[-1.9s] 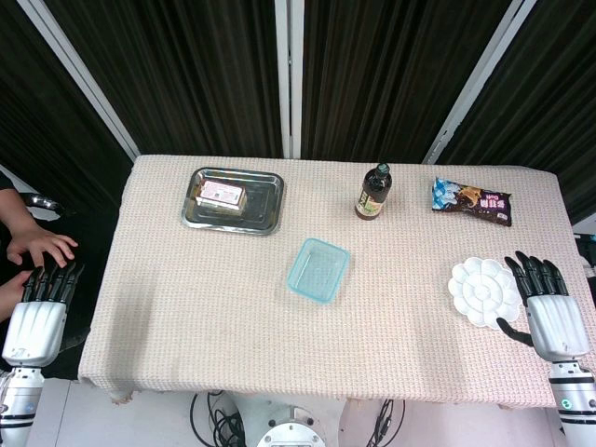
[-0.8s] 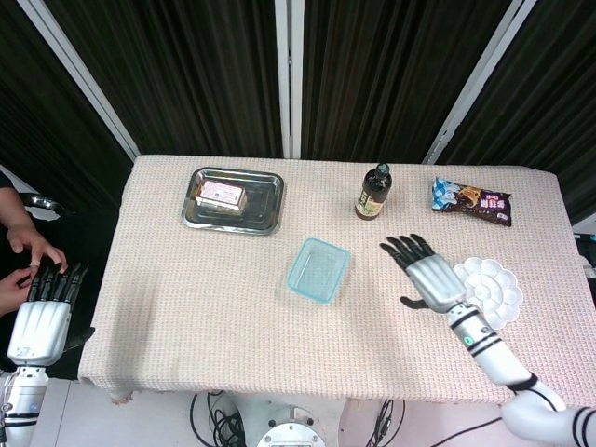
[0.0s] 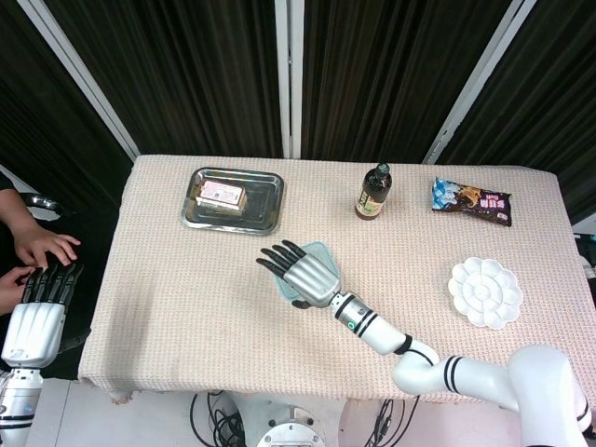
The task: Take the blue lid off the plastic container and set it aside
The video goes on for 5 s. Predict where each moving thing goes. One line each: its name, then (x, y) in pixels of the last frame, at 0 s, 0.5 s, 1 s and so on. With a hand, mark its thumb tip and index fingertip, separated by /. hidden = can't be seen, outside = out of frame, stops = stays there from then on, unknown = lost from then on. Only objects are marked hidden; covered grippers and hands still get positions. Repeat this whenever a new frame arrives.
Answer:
blue plastic lid: (308, 272) (305, 273) (305, 273) (312, 280) (311, 287) stops
clear plastic container: (308, 275) (305, 276) (305, 276) (312, 283) (311, 289) stops
left robot hand: (90, 332)/(83, 265) (94, 329)/(88, 264) (94, 330)/(88, 266) (98, 329)/(92, 265) (99, 331)/(94, 267) (133, 322)/(143, 260) (219, 317)/(251, 266) (261, 315)/(299, 267) (273, 316)/(309, 266) (277, 313)/(309, 262) (278, 314)/(309, 261)
right robot hand: (292, 303)/(256, 260) (309, 270)/(285, 237) (308, 246)/(284, 224) (333, 258)/(310, 236) (335, 269)/(310, 247) (335, 277)/(311, 247) (375, 277)/(358, 230) (395, 283)/(380, 233) (401, 286)/(388, 236) (401, 289)/(388, 238) (399, 294)/(384, 244)
person's left hand: (31, 264)/(45, 268) (26, 257)/(36, 270) (30, 257)/(34, 271) (32, 268)/(39, 275) (43, 264)/(48, 268) (64, 270)/(67, 277) (66, 268)/(76, 276) (59, 272)/(65, 275) (41, 272)/(40, 278) (34, 270)/(32, 276) (25, 269)/(29, 273)
person's right hand: (34, 268)/(40, 279) (38, 268)/(44, 279) (36, 270)/(43, 281) (38, 277)/(48, 286) (40, 280)/(51, 288) (59, 285)/(67, 292) (61, 294)/(73, 299) outside outside outside outside

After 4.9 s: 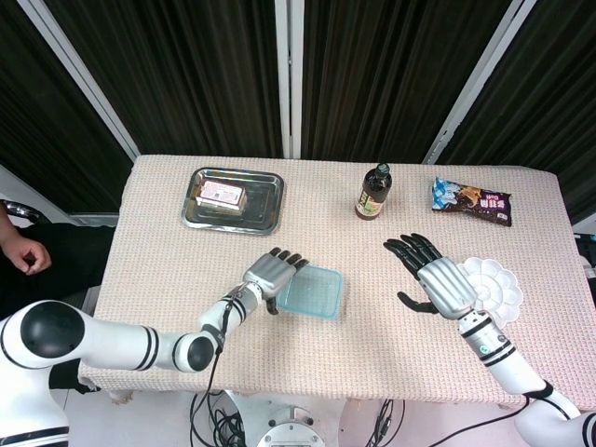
blue plastic lid: (309, 290) (312, 293) (314, 292) (302, 288) stops
clear plastic container: (309, 292) (312, 296) (314, 295) (302, 291) stops
right robot hand: (399, 293)/(384, 244) (399, 296)/(385, 246) (396, 300)/(381, 251) (363, 319)/(341, 269) (337, 319)/(318, 285) (322, 318)/(307, 296) (319, 318)/(302, 298) (318, 317)/(303, 295) stops
person's left hand: (26, 270)/(29, 273) (22, 267)/(28, 271) (22, 278)/(30, 278) (25, 274)/(31, 277) (20, 272)/(28, 276) (13, 272)/(23, 276) (11, 274)/(24, 277) (12, 278)/(23, 281) (16, 273)/(26, 278) stops

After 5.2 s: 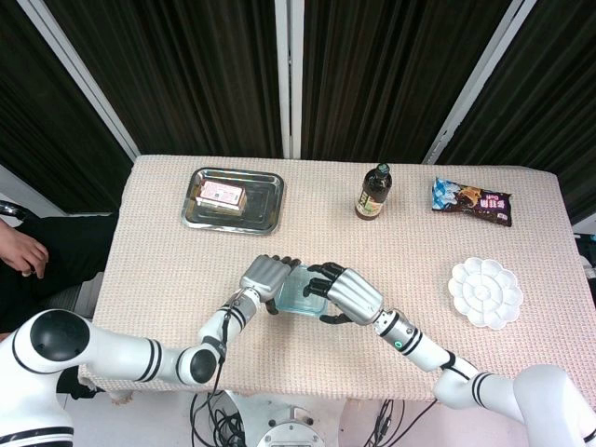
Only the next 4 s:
blue plastic lid: (299, 289) (300, 290) (299, 290) (295, 289) (291, 285) (307, 268) (346, 236) (372, 240) (377, 258)
left robot hand: (277, 313)/(301, 261) (277, 314)/(302, 262) (277, 314)/(302, 263) (275, 317)/(302, 263) (265, 312)/(292, 257) (242, 295)/(263, 238) (191, 274)/(197, 212) (151, 276)/(145, 213) (111, 287)/(100, 225)
right robot hand: (320, 318)/(304, 295) (320, 319)/(304, 297) (318, 315)/(306, 294) (312, 304)/(306, 297) (312, 300)/(306, 294) (326, 280)/(322, 274) (362, 250)/(359, 243) (388, 253)/(378, 218) (446, 279)/(443, 227)
person's left hand: (17, 269)/(27, 274) (14, 266)/(18, 270) (27, 214)/(41, 232) (31, 189)/(48, 211) (33, 182)/(52, 203) (24, 189)/(52, 209) (53, 239)/(79, 229) (67, 251)/(89, 229) (63, 247)/(91, 227)

